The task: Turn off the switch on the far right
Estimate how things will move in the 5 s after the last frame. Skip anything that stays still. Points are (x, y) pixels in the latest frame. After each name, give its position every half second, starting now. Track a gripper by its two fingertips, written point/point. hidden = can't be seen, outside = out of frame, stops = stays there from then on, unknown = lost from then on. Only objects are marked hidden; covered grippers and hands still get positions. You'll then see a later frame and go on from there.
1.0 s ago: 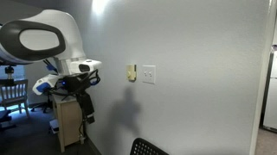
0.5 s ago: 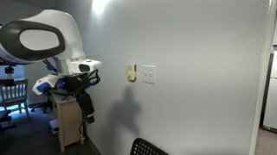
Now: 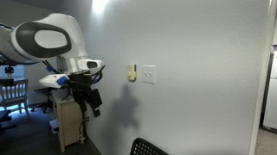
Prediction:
black two-finger gripper: (97, 116)/(85, 119) (107, 108)/(92, 112) (116, 99)/(99, 105) (125, 90)/(108, 98) (135, 79)/(121, 88) (145, 69)/(134, 79) (151, 71)/(141, 81) (150, 74)/(139, 82) (150, 76)/(137, 83) (151, 80)/(135, 83) (142, 79)/(126, 85)

